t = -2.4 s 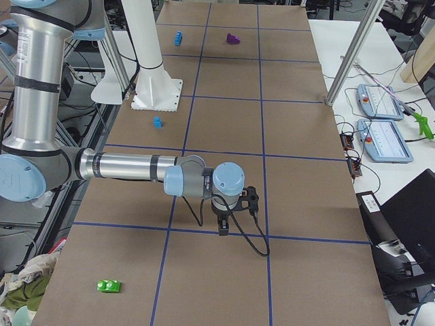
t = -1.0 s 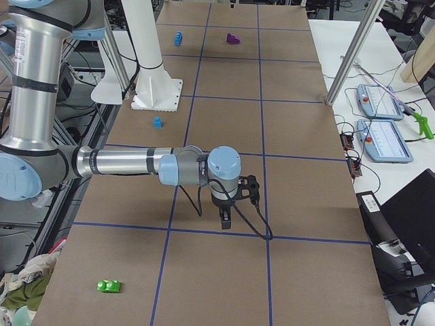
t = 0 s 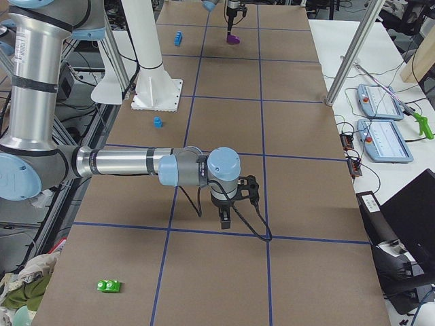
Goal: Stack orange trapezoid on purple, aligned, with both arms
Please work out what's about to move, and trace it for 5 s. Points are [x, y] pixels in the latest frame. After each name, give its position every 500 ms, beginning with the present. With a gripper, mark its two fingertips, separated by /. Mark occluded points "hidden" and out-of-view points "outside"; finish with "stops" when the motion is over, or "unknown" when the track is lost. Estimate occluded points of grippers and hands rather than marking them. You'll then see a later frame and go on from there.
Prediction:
purple trapezoid block: [232, 39] [232, 39] [232, 45] [232, 51] [232, 66] [232, 81] [232, 93] stops
robot's left gripper: [229, 32]/[227, 38] [229, 40]/[228, 45] [229, 41]/[228, 43] [227, 52]/[227, 55] [221, 78]/[220, 81] [225, 90]/[225, 94] [227, 93]/[226, 97] [228, 96]/[227, 99] [228, 96]/[228, 99] [228, 93]/[228, 100] [233, 84]/[232, 93]

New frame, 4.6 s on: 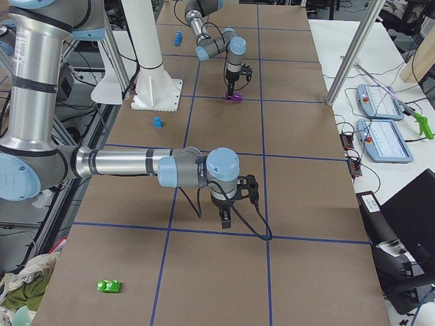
orange trapezoid block: hidden hidden hidden [224, 187] [224, 188] [224, 189] [224, 188] [227, 175] [235, 135] [233, 99] [230, 88]
robot's left gripper: [229, 92]/[228, 100] [234, 79]/[234, 88] [237, 70]/[237, 79] [237, 70]/[237, 78] [237, 70]/[237, 78] [236, 70]/[237, 78] [236, 70]/[237, 78] [237, 69]/[237, 78] [234, 61]/[233, 68] [234, 50]/[231, 58] [233, 47]/[230, 54]
robot's right gripper: [222, 199]/[225, 223] [223, 194]/[227, 217] [223, 177]/[226, 198] [221, 176]/[224, 195] [224, 175]/[226, 191] [223, 182]/[226, 197] [222, 186]/[224, 196] [224, 175]/[225, 181] [236, 134]/[236, 140] [231, 97]/[231, 102] [227, 88]/[227, 92]

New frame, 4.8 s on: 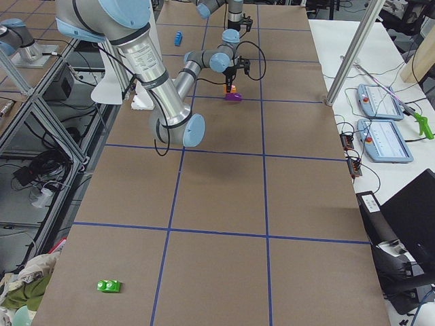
robot's left gripper: [233, 47]/[230, 55] [233, 47]/[230, 54] [233, 47]/[230, 54] [233, 47]/[230, 54] [233, 47]/[230, 54] [233, 47]/[230, 54] [233, 47]/[230, 54] [233, 47]/[230, 54] [233, 47]/[230, 54] [233, 46]/[230, 53] [237, 35]/[233, 42]
robot's right gripper: [228, 89]/[228, 93] [227, 88]/[227, 92] [228, 88]/[228, 92] [228, 89]/[228, 93] [228, 91]/[228, 95] [228, 92]/[228, 96] [227, 92]/[227, 96] [227, 92]/[228, 96] [228, 91]/[228, 96] [229, 82]/[231, 93] [230, 90]/[231, 103]

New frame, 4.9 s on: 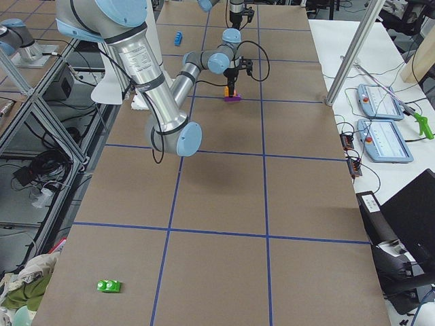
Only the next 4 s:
robot's left gripper: [236, 38]/[232, 46] [242, 16]/[238, 23] outside/[242, 5] outside outside outside stops
robot's right gripper: [230, 86]/[231, 98] [234, 114]/[236, 128] [236, 168]/[241, 187] [228, 215]/[232, 240] [229, 217]/[232, 243] [232, 213]/[236, 238] [233, 210]/[237, 234] stops

